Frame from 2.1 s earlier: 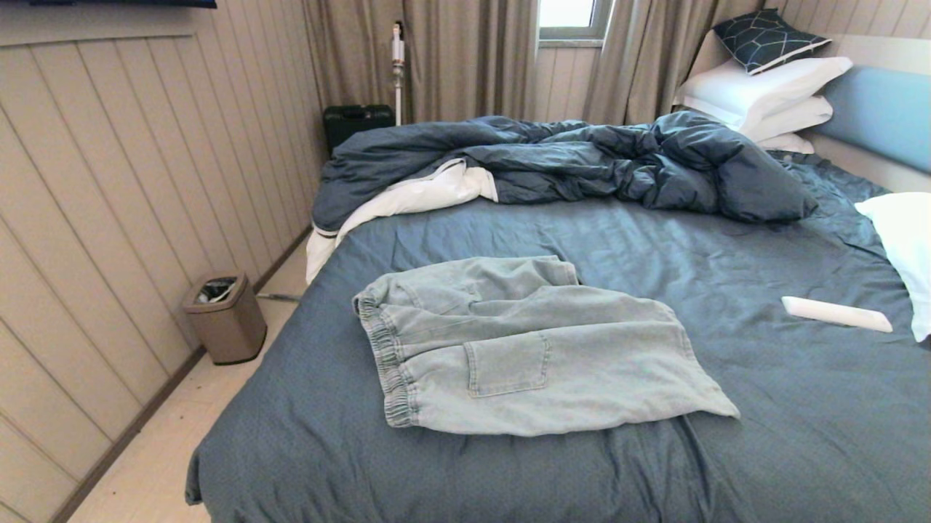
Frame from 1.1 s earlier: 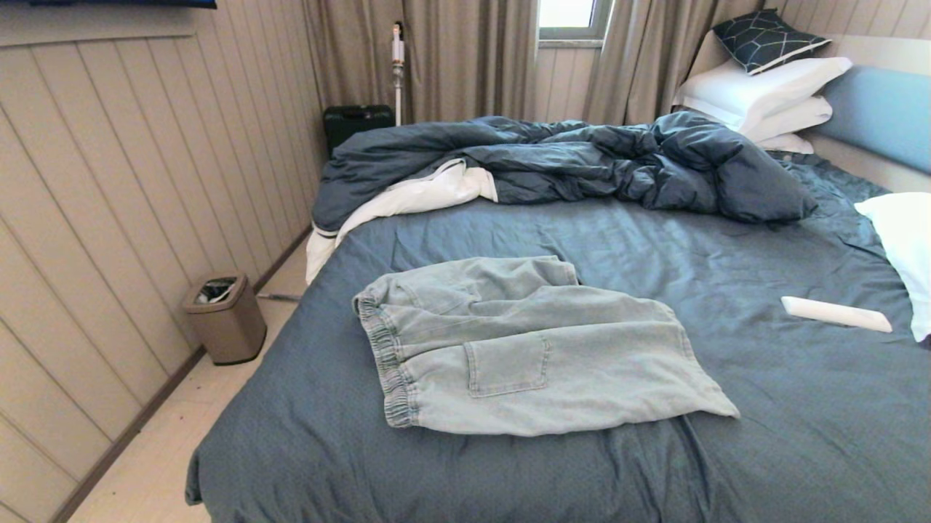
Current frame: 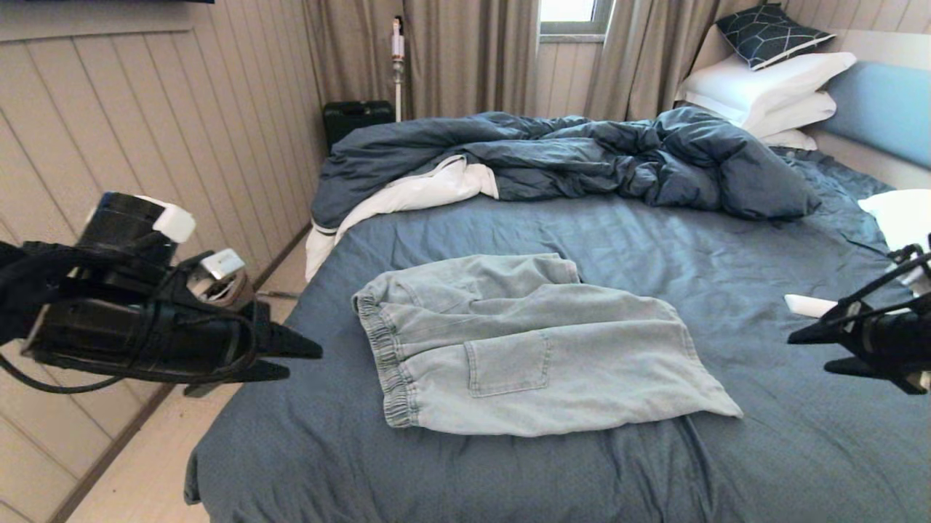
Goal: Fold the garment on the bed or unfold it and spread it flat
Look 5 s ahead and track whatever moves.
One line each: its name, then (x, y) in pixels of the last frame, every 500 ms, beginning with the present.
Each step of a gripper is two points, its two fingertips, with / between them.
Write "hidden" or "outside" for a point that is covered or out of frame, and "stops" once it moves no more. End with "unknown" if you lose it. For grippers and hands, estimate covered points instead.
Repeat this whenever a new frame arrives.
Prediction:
robot's left gripper: (284, 375)/(320, 355) (347, 403)/(400, 375) (354, 394)/(410, 367) (370, 403)/(428, 380) (384, 402)/(417, 390) (397, 387)/(403, 385) (395, 386)/(401, 384) (392, 389)/(398, 386) (394, 389)/(400, 386) (395, 390)/(401, 388) (386, 396)/(392, 393)
robot's right gripper: (785, 340)/(822, 365) (766, 334)/(821, 372) (765, 335)/(824, 380) (762, 341)/(823, 388) (762, 344)/(823, 393) (741, 355)/(802, 401) (712, 367)/(780, 390) (683, 387)/(749, 398) (677, 397)/(722, 404) (697, 399)/(702, 399) (727, 393)/(732, 394)

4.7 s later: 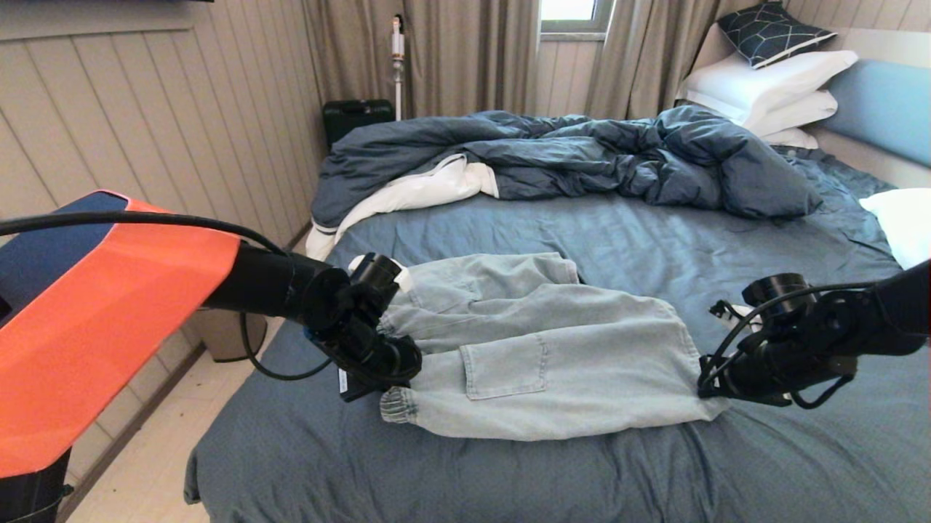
light blue denim shorts: (524, 352) (527, 376) (530, 401) (529, 397) (525, 374) (504, 354) (464, 343) (449, 356) stops
robot's left gripper: (394, 390)/(400, 388) (380, 404)/(387, 401) (352, 450)/(361, 446) (304, 487)/(314, 483) (284, 449)/(294, 445) (307, 322)/(315, 318) (286, 328)/(293, 325) (284, 345)/(290, 341) (303, 348)/(323, 338) (281, 337)/(327, 315) (263, 334)/(305, 314)
robot's right gripper: (703, 395)/(708, 396) (751, 402)/(756, 403) (805, 449)/(811, 450) (849, 461)/(856, 462) (893, 398)/(900, 399) (789, 249)/(794, 250) (657, 230)/(662, 231) (615, 259)/(619, 259) (605, 255)/(626, 258) (592, 249)/(635, 255) (599, 250)/(634, 255)

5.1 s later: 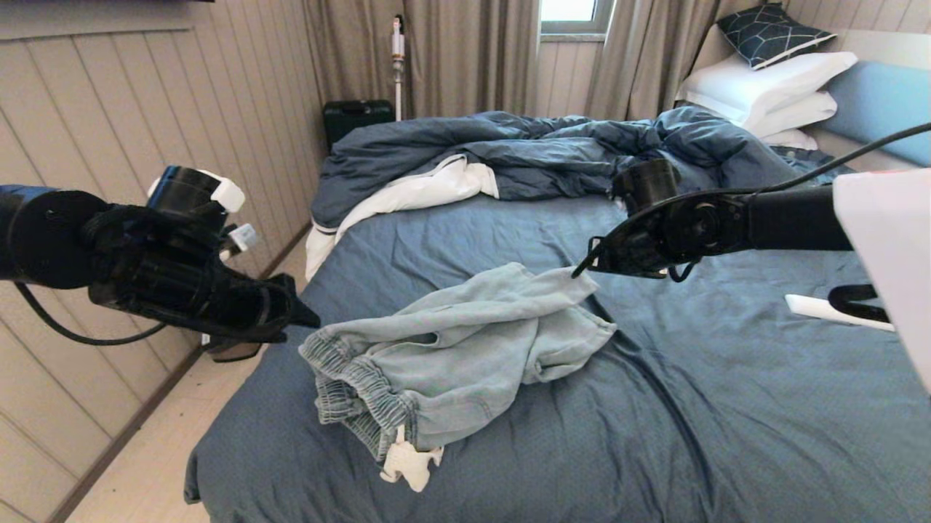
robot's left gripper: (279, 339)/(313, 325) (351, 343)/(352, 343) (355, 357)/(356, 357) (360, 360)/(361, 360) (361, 356)/(362, 356) (360, 355)/(361, 355) (357, 361)/(359, 361) (354, 362)/(356, 362) (344, 358)/(345, 358) (311, 377)/(313, 376) (310, 376)/(312, 375)
robot's right gripper: (594, 262)/(621, 265) (558, 303)/(560, 303) (511, 317)/(512, 317) (501, 320)/(503, 320) (493, 330)/(494, 330) (486, 326)/(488, 326) (492, 283)/(494, 283) (504, 254)/(505, 254) (550, 220)/(552, 221) (623, 242)/(625, 242) (602, 298)/(604, 298)

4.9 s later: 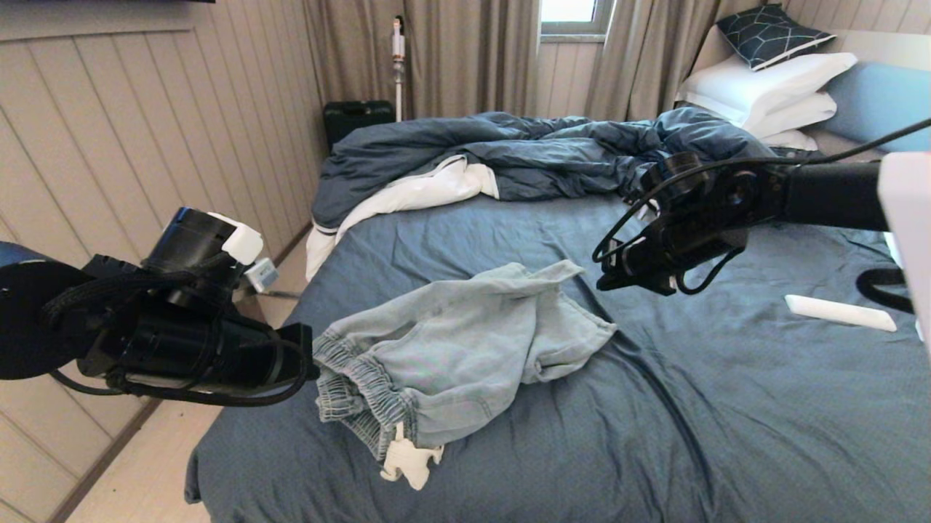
robot's left gripper: (309, 375)/(310, 375) (317, 375)/(319, 375) (325, 374)/(326, 373) (324, 365)/(325, 365) (300, 367)/(301, 367) (264, 373)/(266, 372) (195, 371)/(197, 370) (190, 365)/(192, 364) (196, 361)/(197, 361) (200, 359)/(202, 358) (207, 351)/(209, 351)
robot's right gripper: (606, 284)/(608, 284) (583, 307)/(585, 307) (559, 271)/(561, 272) (558, 239)/(560, 240) (578, 206)/(580, 206) (613, 180)/(614, 181) (602, 195)/(604, 196) (605, 188)/(607, 189) (597, 205)/(599, 205) (593, 210)/(595, 211) (594, 218)/(596, 218)

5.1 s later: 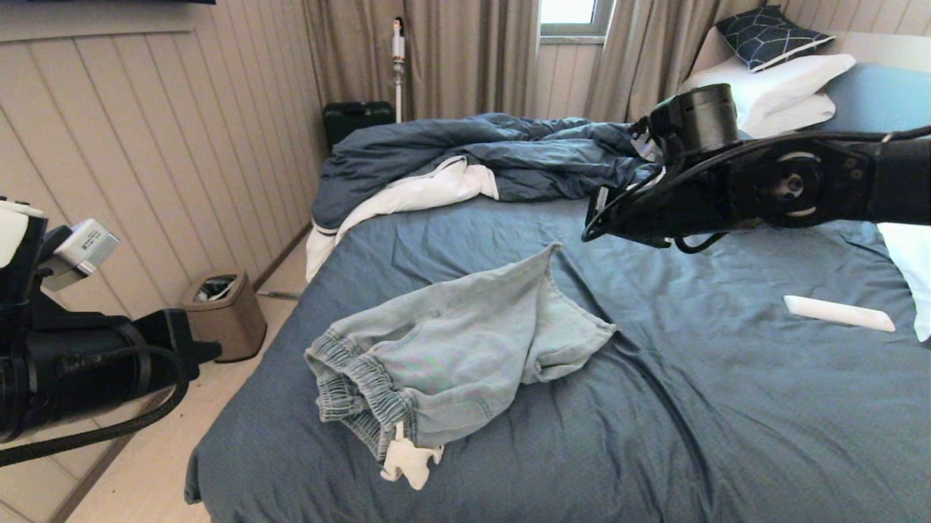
robot's left gripper: (209, 351)/(210, 351) (214, 348)/(216, 348) (220, 349)/(222, 349) (223, 350)/(225, 349) (225, 346)/(227, 345) (235, 344)/(237, 343) (247, 343)/(249, 343) (263, 335)/(265, 334) (299, 347)/(301, 347) (311, 348)/(312, 347) (312, 350)/(314, 349)
robot's right gripper: (594, 221)/(596, 222) (592, 241)/(594, 242) (587, 251)/(588, 252) (586, 253)/(587, 254) (585, 255)/(586, 256) (584, 260)/(585, 261) (577, 278)/(583, 280) (573, 281)/(609, 291) (569, 284)/(616, 294) (558, 293)/(607, 302) (551, 300)/(599, 304)

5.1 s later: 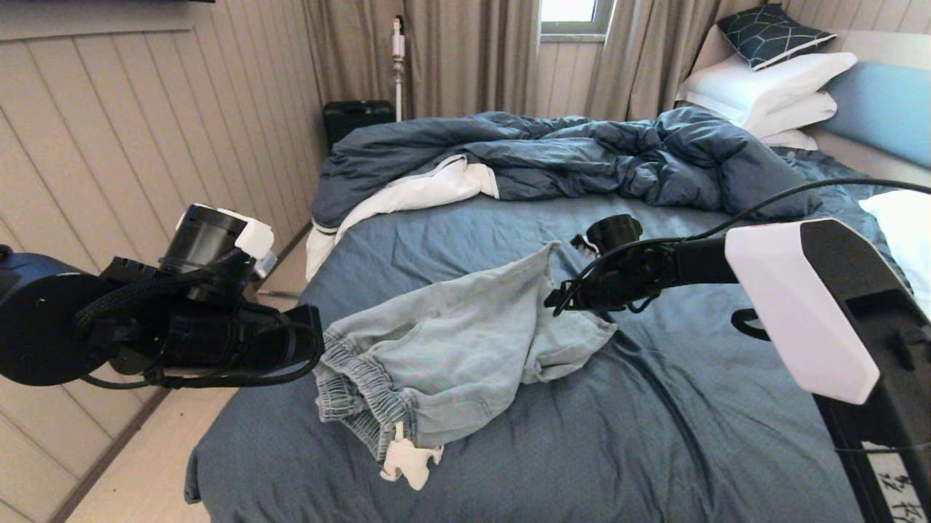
light blue denim shorts: (455, 350) (455, 350) (455, 350) (454, 350) (476, 347) (547, 339) (598, 336) (634, 334) (586, 336) (577, 349) (576, 352)
robot's left gripper: (312, 350)/(314, 350) (312, 353)/(313, 353) (318, 353)/(319, 353) (317, 356)/(318, 355) (315, 355)/(316, 354) (314, 350)/(315, 349) (314, 349)/(316, 349) (302, 357)/(303, 356) (293, 367)/(295, 366) stops
robot's right gripper: (550, 302)/(598, 302) (547, 311)/(594, 310) (550, 319)/(583, 317) (566, 321)/(571, 320) (589, 304)/(594, 304) (654, 288)/(660, 289) (748, 289)/(755, 290) (693, 245)/(700, 246) (569, 258)/(575, 258) (546, 292)/(552, 292) (531, 297)/(567, 292)

